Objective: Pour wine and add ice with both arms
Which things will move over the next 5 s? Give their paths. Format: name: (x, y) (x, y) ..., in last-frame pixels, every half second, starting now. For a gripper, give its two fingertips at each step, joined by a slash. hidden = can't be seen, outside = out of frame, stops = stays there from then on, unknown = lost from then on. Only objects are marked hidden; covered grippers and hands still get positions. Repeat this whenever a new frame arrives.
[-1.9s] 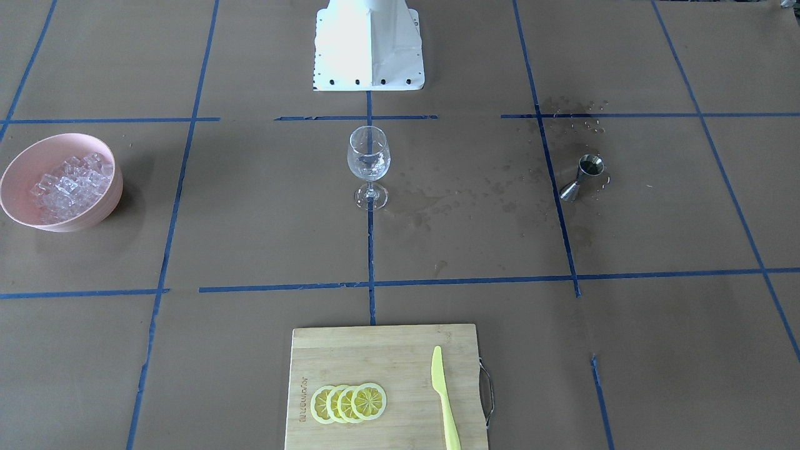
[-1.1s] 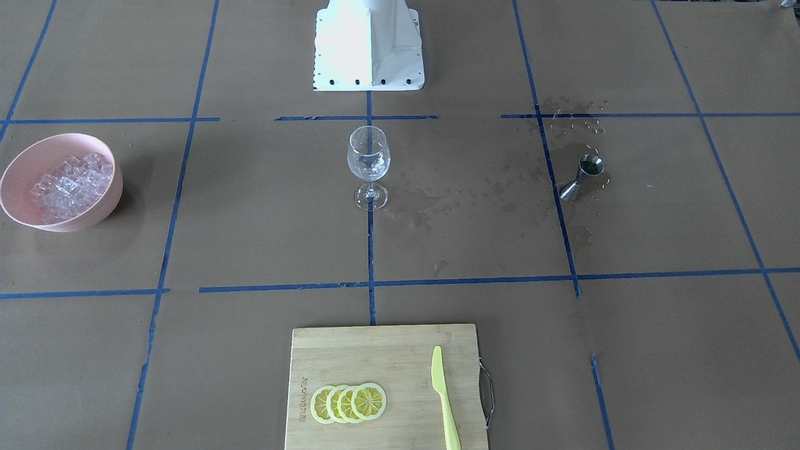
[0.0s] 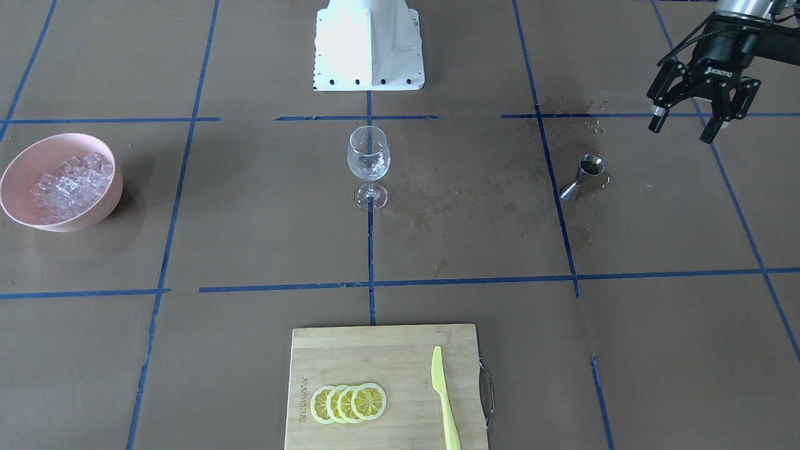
robot's left gripper: (704, 143)/(655, 133) (665, 148)/(619, 142) (628, 150)/(585, 148) (618, 164)/(576, 164) (615, 173)/(573, 176) (609, 185)/(569, 188) (605, 190)/(572, 194) (596, 194)/(568, 196) (588, 193)/(566, 195) (582, 195)/(571, 195) (580, 191)/(571, 192)

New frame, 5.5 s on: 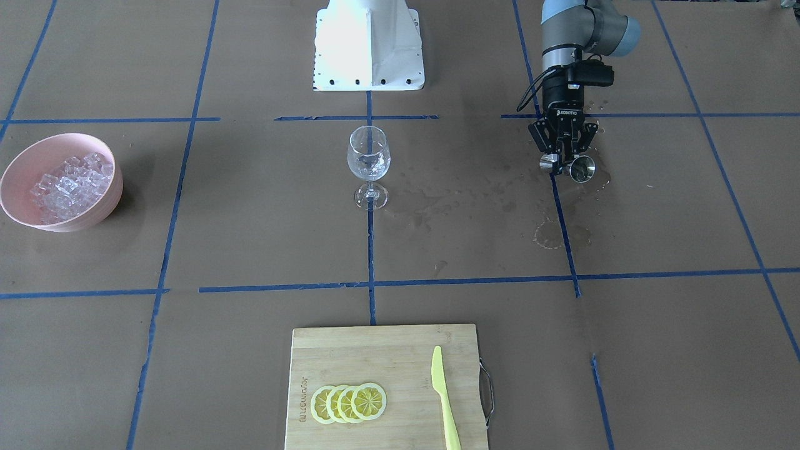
steel double-cone jigger: (570, 166) (558, 153) (546, 151) (534, 150) (509, 144) (491, 136) (477, 127) (462, 120) (446, 112) (434, 111) (426, 118)
robot's left gripper: (568, 176)/(558, 175) (555, 162)/(545, 161) (549, 162)/(539, 161) (532, 162)/(523, 161) (501, 156)/(491, 154) (488, 150)/(478, 147) (476, 138)/(464, 134) (466, 129)/(454, 125) (449, 126)/(436, 122) (439, 132)/(426, 129) (439, 137)/(427, 136)

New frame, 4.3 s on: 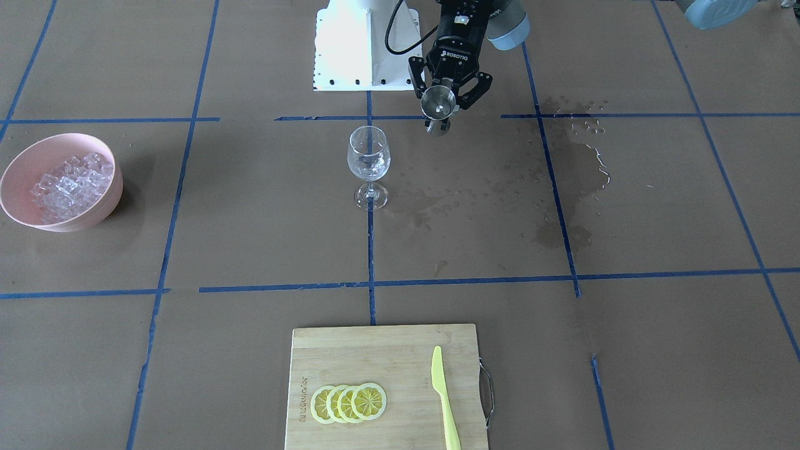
steel double-cone jigger: (438, 108) (430, 115) (422, 122) (416, 123) (411, 120) (410, 119) (411, 117) (412, 113) (412, 109) (416, 103) (421, 97)
robot's left gripper: (442, 128)/(430, 125) (439, 135)/(427, 133) (435, 141)/(423, 141) (427, 139)/(416, 140) (420, 132)/(410, 134) (419, 132)/(411, 135) (422, 129)/(415, 133) (421, 122)/(416, 127) (419, 116)/(415, 122) (422, 113)/(419, 120) (423, 107)/(420, 113)

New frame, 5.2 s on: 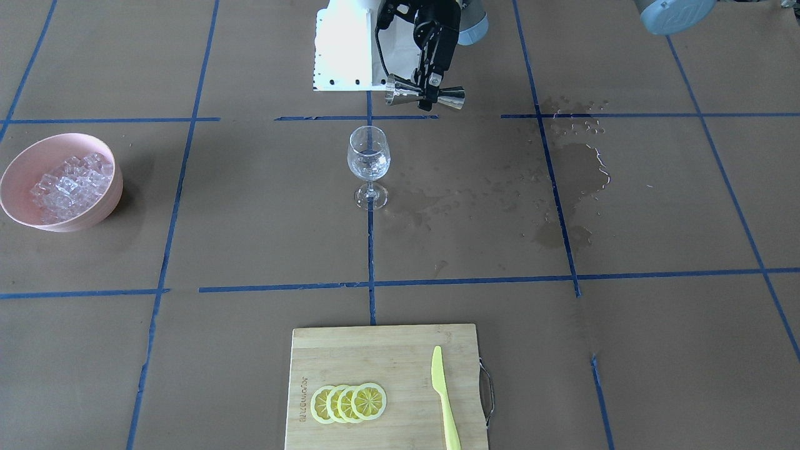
steel double-cone jigger: (424, 94) (436, 91) (459, 90) (498, 95) (537, 100) (574, 103) (607, 98) (641, 94) (631, 92) (612, 90) (598, 89)
robot's left gripper: (430, 103)/(425, 109) (447, 104)/(437, 109) (462, 106)/(449, 109) (485, 112)/(472, 115) (524, 115)/(511, 119) (606, 117)/(592, 122) (663, 108)/(648, 113) (661, 108)/(647, 113) (653, 110)/(640, 114) (633, 110)/(620, 112) (591, 108)/(579, 105)
robot's right gripper: outside outside outside outside outside outside outside outside (0, 188)/outside (8, 187)/outside (10, 186)/outside

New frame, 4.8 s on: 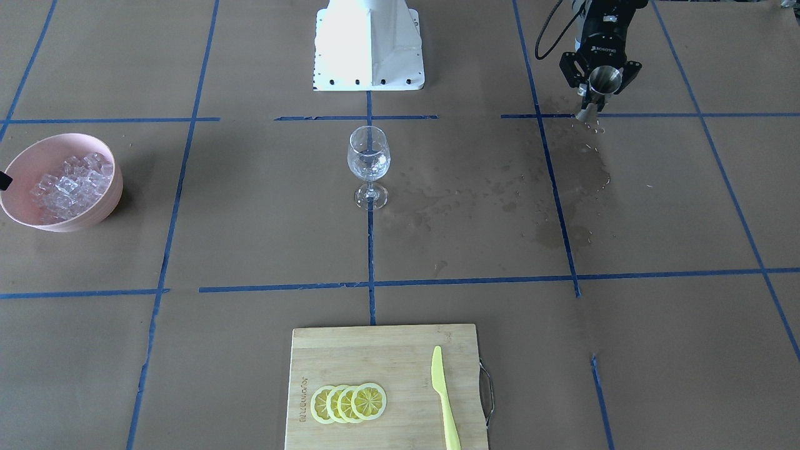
steel double-cone jigger: (600, 89) (594, 89) (590, 94) (591, 109) (591, 124) (590, 135) (599, 146) (612, 157) (620, 162) (627, 165) (630, 167)
robot's left gripper: (601, 109)/(588, 107) (590, 107)/(578, 104) (586, 109)/(575, 105) (582, 121)/(570, 121) (599, 141)/(587, 143) (596, 152)/(583, 152) (589, 156)/(578, 154) (608, 169)/(597, 168) (622, 178)/(611, 177) (630, 180)/(618, 179) (630, 180)/(619, 180)
robot's right gripper: (10, 187)/outside (10, 186)/outside (10, 186)/outside (10, 184)/outside (10, 183)/outside (13, 185)/outside (13, 186)/outside (14, 186)/outside (28, 193)/outside (69, 193)/(23, 186) (91, 189)/(49, 180)

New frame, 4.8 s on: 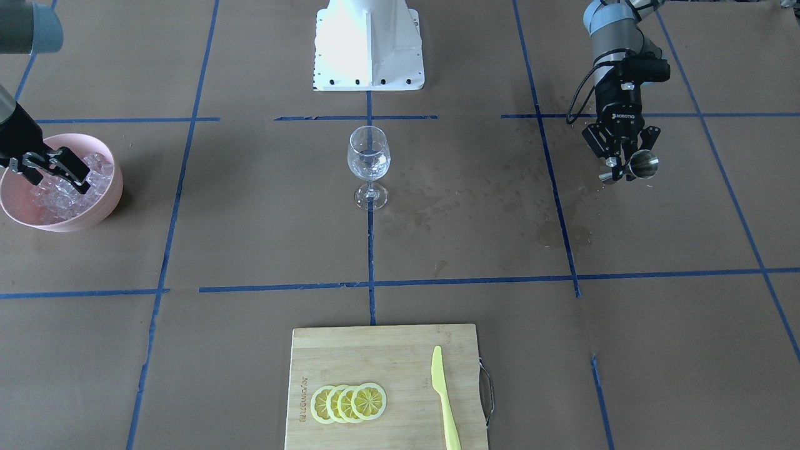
clear ice cube: (69, 186) (69, 186) (69, 186) (75, 180) (84, 172) (92, 164) (102, 158) (112, 151) (122, 150) (127, 150) (129, 151)
robot's left gripper: (631, 180)/(620, 180) (628, 181)/(617, 180) (626, 181)/(615, 180) (624, 181)/(613, 181) (617, 182)/(606, 181) (614, 184)/(604, 183) (625, 191)/(615, 191) (627, 191)/(617, 191) (629, 193)/(619, 193) (624, 189)/(615, 189) (620, 188)/(610, 189)
robot's right gripper: (88, 190)/(45, 182) (91, 189)/(49, 179) (88, 189)/(55, 181) (80, 188)/(69, 185) (86, 183)/(75, 181) (101, 166)/(89, 166) (108, 156)/(96, 156) (121, 152)/(110, 153) (135, 151)/(124, 152) stops

